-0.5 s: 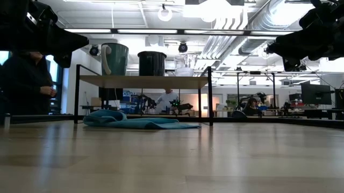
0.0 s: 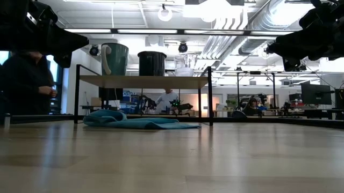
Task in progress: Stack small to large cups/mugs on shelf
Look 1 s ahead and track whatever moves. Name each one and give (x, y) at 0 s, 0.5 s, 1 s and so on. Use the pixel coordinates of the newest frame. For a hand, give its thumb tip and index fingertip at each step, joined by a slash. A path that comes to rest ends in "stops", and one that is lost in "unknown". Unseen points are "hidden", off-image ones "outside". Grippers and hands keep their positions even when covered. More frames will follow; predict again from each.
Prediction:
hand on the left: (51, 87)/(53, 90) (44, 87)/(46, 89) (26, 85)/(27, 87)
hand on the right: (53, 90)/(52, 92) (47, 88)/(45, 91) (29, 86)/(27, 88)

